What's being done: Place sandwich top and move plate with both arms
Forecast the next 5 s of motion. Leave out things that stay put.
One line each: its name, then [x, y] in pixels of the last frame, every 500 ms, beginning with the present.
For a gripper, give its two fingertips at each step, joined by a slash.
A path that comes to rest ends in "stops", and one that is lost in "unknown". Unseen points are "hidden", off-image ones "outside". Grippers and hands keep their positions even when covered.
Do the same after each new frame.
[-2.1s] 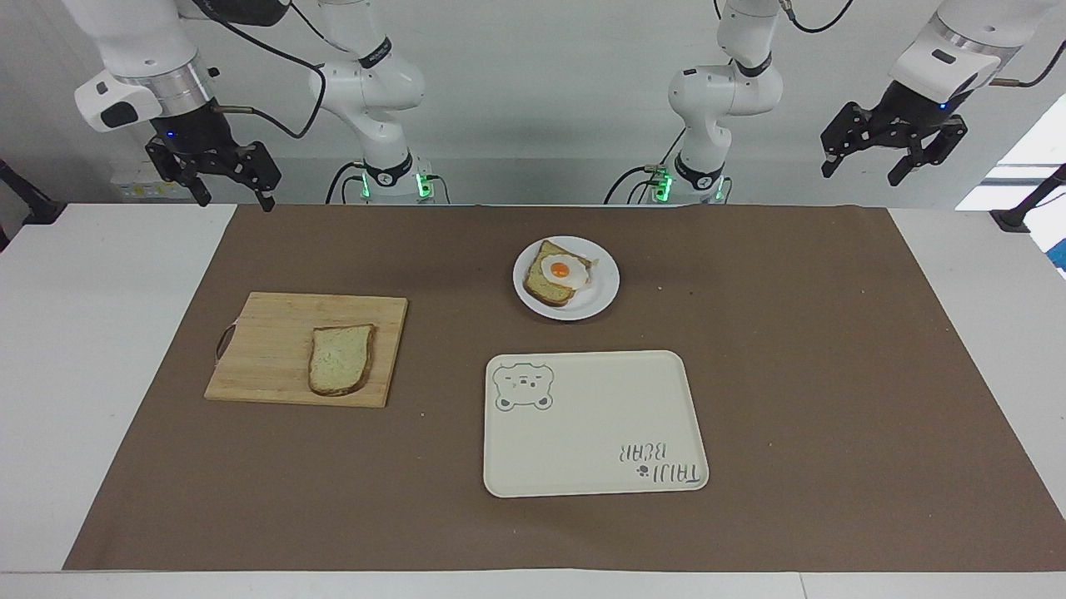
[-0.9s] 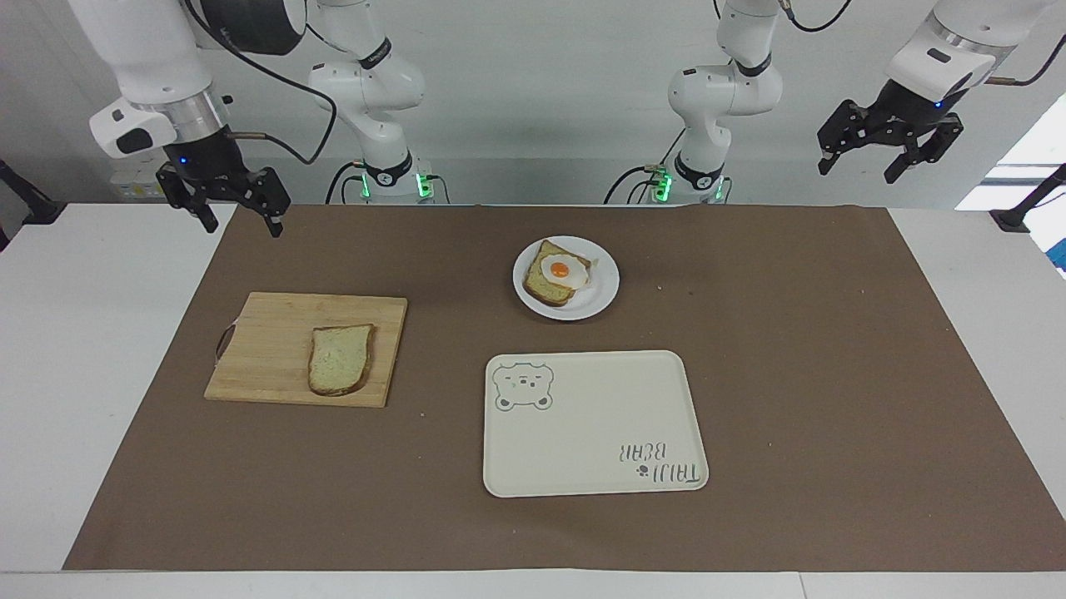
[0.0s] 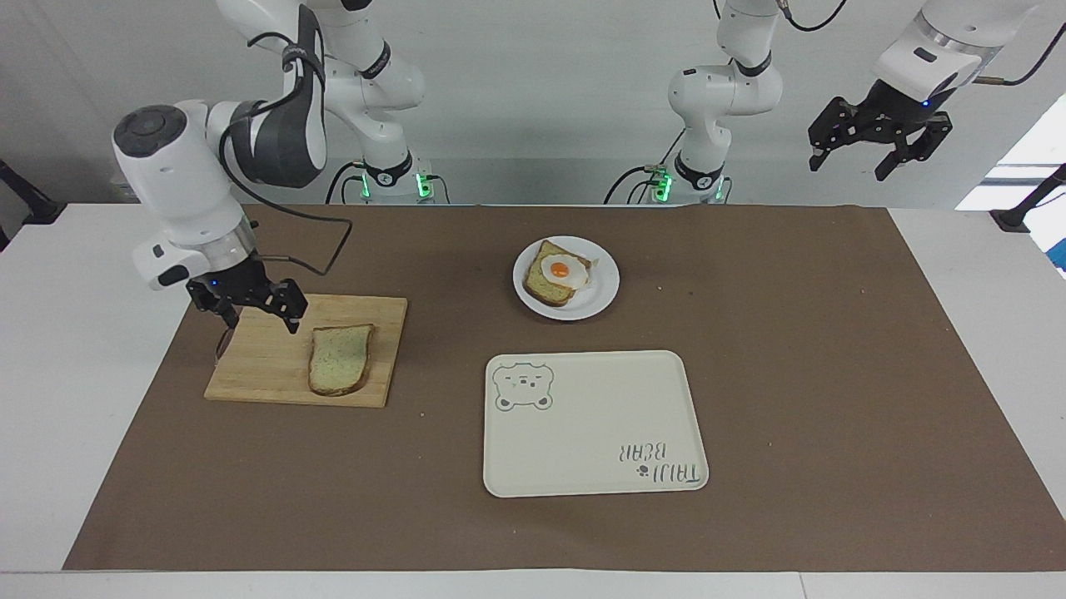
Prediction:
plain bread slice: [340, 359] [340, 359] [340, 359] [338, 359] [344, 359] [350, 359] [350, 356] [375, 334] [550, 302] [581, 284] [577, 281]
robot's right gripper: [276, 349]/[325, 350] [289, 351]/[335, 349] [301, 355]/[337, 351] [315, 355]/[331, 353] [320, 354]/[322, 354] [322, 349]/[325, 349] [322, 330]/[325, 330] [421, 311]/[423, 310] [544, 284]/[546, 284] [555, 274]/[557, 273] [548, 274]/[553, 274]

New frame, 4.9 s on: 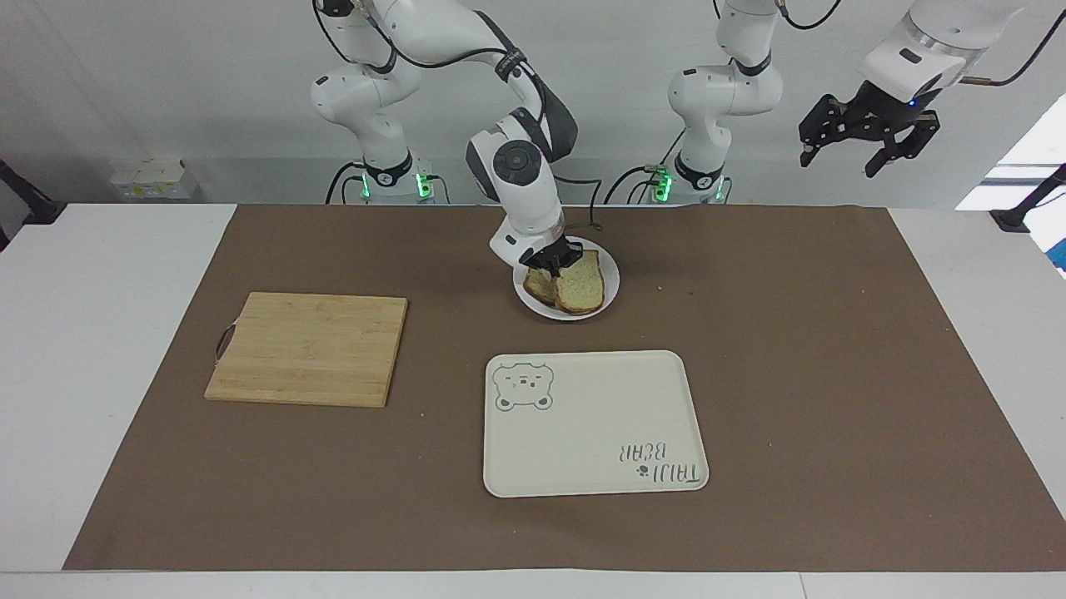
robot's left gripper: [808, 162]/[869, 170] [808, 162]/[869, 170] [799, 160]/[858, 171] [796, 158]/[854, 169] [766, 172]/[817, 189] [702, 222]/[738, 240] [655, 236]/[684, 255] [628, 250]/[645, 266] [618, 257]/[631, 271] [611, 270]/[621, 284] [605, 268]/[613, 281]
robot's right gripper: [551, 273]/[553, 273] [513, 290]/[545, 290] [404, 272]/[453, 275] [313, 246]/[365, 250] [255, 204]/[315, 210] [257, 200]/[316, 205] [247, 192]/[307, 194] stops

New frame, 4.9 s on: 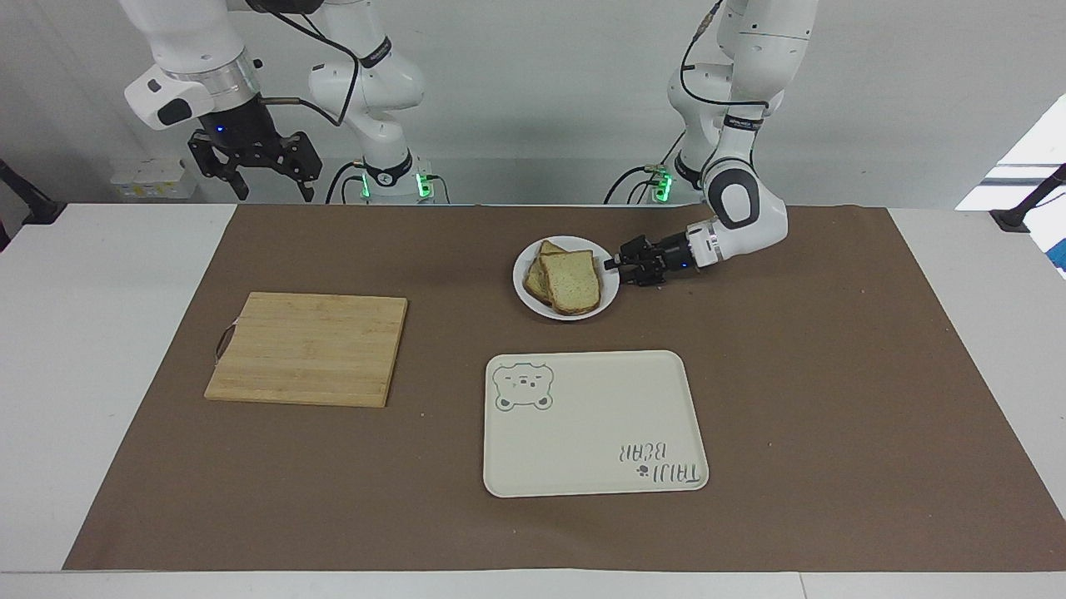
plain bread slice: [570, 281] [570, 281] [568, 279] [576, 266] [582, 273] [602, 291] [651, 343] [655, 349] [611, 398] [605, 405] [595, 409]
white round plate: [566, 278] [566, 278] [565, 278] [563, 274] [570, 280] [591, 300] [640, 351] [643, 359] [601, 406] [596, 414] [590, 417]
bread slice with fried egg: [558, 273] [558, 273] [556, 273] [553, 267] [560, 273] [580, 293] [625, 343] [628, 351] [588, 398] [583, 405] [576, 409]
robot's left gripper: [606, 268]/[614, 282] [604, 268]/[610, 279] [595, 265]/[600, 274] [598, 270]/[599, 271] [614, 280]/[614, 281] [638, 298]/[639, 299] [681, 336]/[681, 337] [667, 367]/[667, 368] [643, 385]/[643, 385] [637, 397]/[638, 397] [625, 392]/[633, 397]

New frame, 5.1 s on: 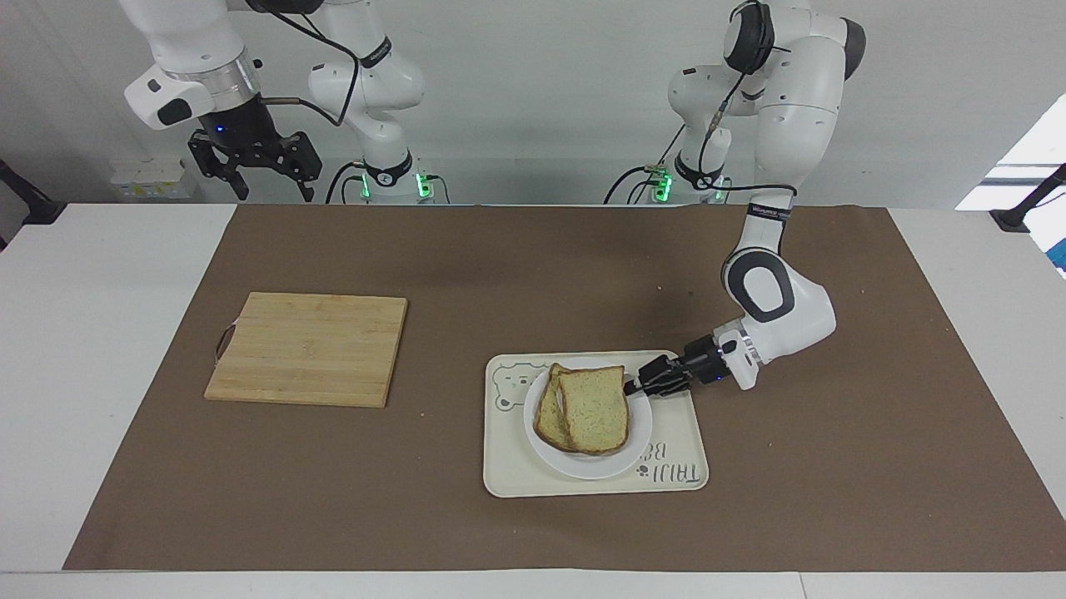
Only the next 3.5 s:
robot's left gripper: [626, 392]/[635, 397] [636, 388]/[649, 396] [657, 387]/[679, 395] [722, 368]/[776, 382] [806, 307]/[873, 318] [834, 192]/[905, 201] [824, 162]/[891, 170] [831, 155]/[895, 162]

